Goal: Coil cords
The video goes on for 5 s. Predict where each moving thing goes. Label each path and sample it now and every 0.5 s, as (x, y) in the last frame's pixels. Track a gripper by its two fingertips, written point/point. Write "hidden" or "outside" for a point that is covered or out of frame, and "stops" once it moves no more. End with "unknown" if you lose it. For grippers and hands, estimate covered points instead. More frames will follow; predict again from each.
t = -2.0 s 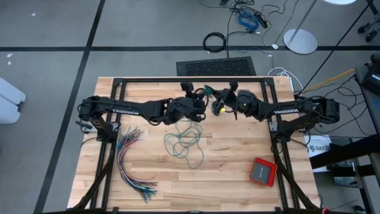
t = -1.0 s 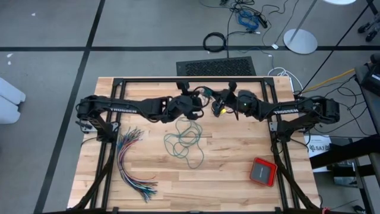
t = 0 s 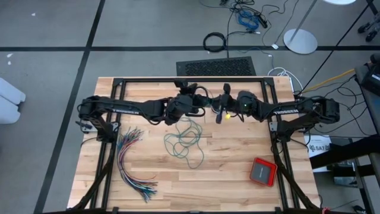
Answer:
thin green cord: (210, 100) (205, 97) (205, 96) (206, 93) (208, 89) (206, 90) stops
robot's left gripper: (196, 83)/(196, 83) (191, 80)/(191, 80) (185, 80)/(185, 80) (191, 90)/(191, 90) (203, 94)/(203, 94) (205, 95)/(206, 97) (198, 97)/(200, 100) (198, 103)/(200, 105) (197, 101)/(199, 104) (197, 107)/(199, 110) (196, 102)/(198, 105)
robot's right gripper: (205, 100)/(205, 100) (207, 95)/(207, 95) (207, 95)/(207, 95) (207, 90)/(207, 90) (211, 85)/(211, 85) (209, 86)/(209, 86) stops

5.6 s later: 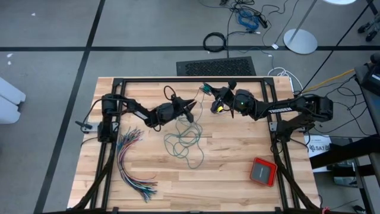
robot's left gripper: (195, 101)/(197, 103) (193, 99)/(195, 101) (195, 101)/(197, 103) (197, 102)/(199, 105) (196, 99)/(198, 102) (195, 99)/(196, 99) (198, 98)/(198, 98) (205, 103)/(205, 103) (209, 104)/(209, 104) (201, 94)/(201, 94) (202, 95)/(202, 95)

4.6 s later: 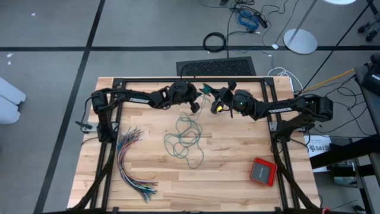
robot's left gripper: (201, 94)/(201, 94) (203, 94)/(203, 94) (202, 90)/(202, 90) (200, 90)/(200, 90) (199, 88)/(199, 88) (202, 87)/(202, 87) (201, 86)/(201, 86) (201, 82)/(201, 82) (197, 79)/(197, 79) (199, 80)/(199, 80) (201, 79)/(201, 79)
robot's right gripper: (209, 89)/(209, 89) (209, 89)/(209, 89) (209, 89)/(209, 89) (208, 90)/(208, 90) (208, 91)/(208, 91) (209, 90)/(209, 90) (202, 92)/(202, 92) (201, 91)/(201, 91) (200, 93)/(200, 93) stops

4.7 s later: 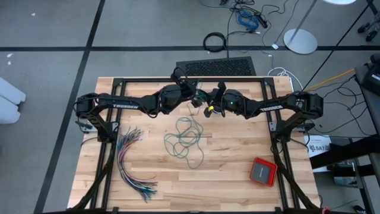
robot's left gripper: (199, 79)/(199, 79) (203, 78)/(203, 78) (203, 78)/(203, 78) (196, 73)/(196, 73) (195, 71)/(195, 71) (192, 69)/(192, 69) (193, 72)/(193, 72) (190, 70)/(191, 70) (192, 71)/(192, 72) (183, 78)/(184, 79) (179, 93)/(180, 94)

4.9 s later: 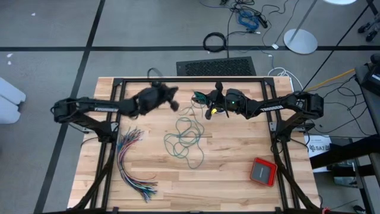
robot's left gripper: (178, 86)/(179, 87) (188, 101)/(189, 102) (193, 110)/(193, 110) (194, 112)/(194, 113) (195, 112)/(195, 112) (193, 107)/(193, 107) (198, 107)/(198, 108) (199, 115)/(199, 116) (194, 114)/(195, 116) (195, 109)/(196, 110) (196, 107)/(198, 110)

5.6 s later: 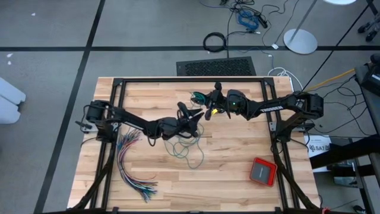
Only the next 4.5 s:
robot's left gripper: (203, 109)/(204, 113) (202, 110)/(203, 113) (199, 110)/(201, 113) (197, 105)/(199, 107) (202, 108)/(204, 111) (203, 108)/(205, 111) (203, 107)/(204, 110) (198, 101)/(201, 104) (196, 100)/(198, 103) (196, 102)/(199, 106)

